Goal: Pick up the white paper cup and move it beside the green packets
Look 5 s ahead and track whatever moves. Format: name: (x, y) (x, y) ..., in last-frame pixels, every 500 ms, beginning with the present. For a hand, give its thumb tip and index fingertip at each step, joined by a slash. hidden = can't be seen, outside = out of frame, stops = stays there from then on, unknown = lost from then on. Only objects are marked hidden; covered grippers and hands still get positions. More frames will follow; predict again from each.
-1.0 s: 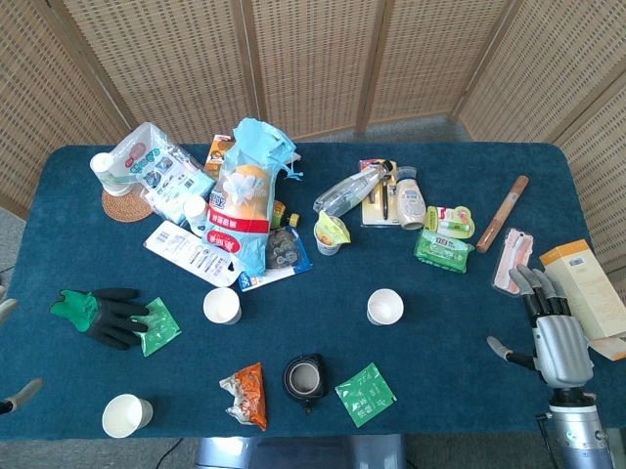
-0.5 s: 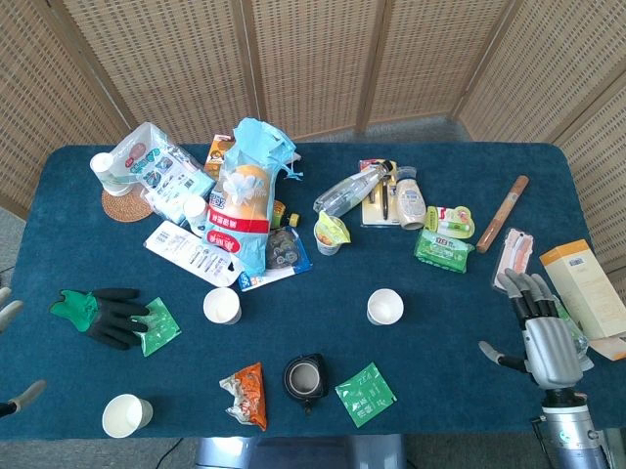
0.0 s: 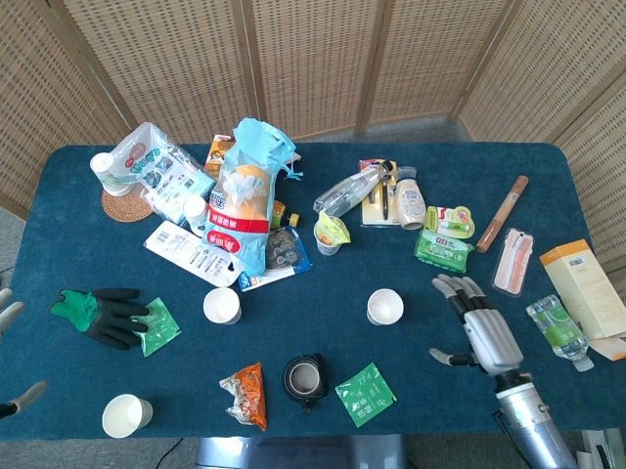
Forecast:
white paper cup: (384, 307) (384, 307) (384, 307) (385, 308) (388, 312) (396, 310) (415, 301) (416, 305) stops
left robot hand: (46, 383)/(23, 304) (46, 381)/(24, 302) (46, 380)/(24, 301) (48, 380)/(27, 301) (49, 380)/(28, 301) (50, 381)/(30, 302) (52, 383)/(34, 303) (53, 383)/(36, 304) (54, 383)/(37, 304) stops
right robot hand: (430, 351)/(433, 280) (393, 349)/(387, 281) (386, 336)/(379, 279) (386, 330)/(380, 286) (387, 329)/(383, 292) (395, 325)/(391, 292) (417, 316)/(409, 281) (425, 323)/(410, 275) (423, 327)/(403, 275) (429, 322)/(408, 279) (430, 320)/(413, 282)

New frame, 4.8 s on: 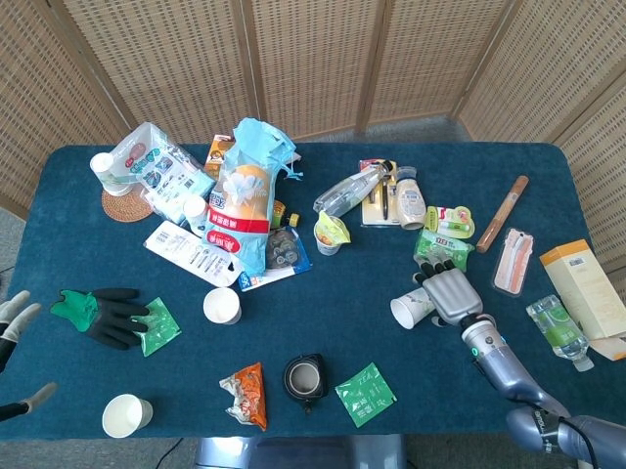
white paper cup: (413, 308) (413, 308) (413, 312) (425, 296) (437, 291) (449, 284) (462, 275) (462, 277) (454, 284) (443, 291) (443, 291)
right robot hand: (432, 320)/(414, 280) (426, 321)/(412, 285) (424, 321)/(412, 288) (437, 309)/(421, 271) (450, 302)/(425, 268) (462, 294)/(431, 266) (472, 286)/(436, 262) (477, 285)/(439, 265) (478, 287)/(434, 264) (472, 298)/(428, 260) (461, 313)/(428, 261)

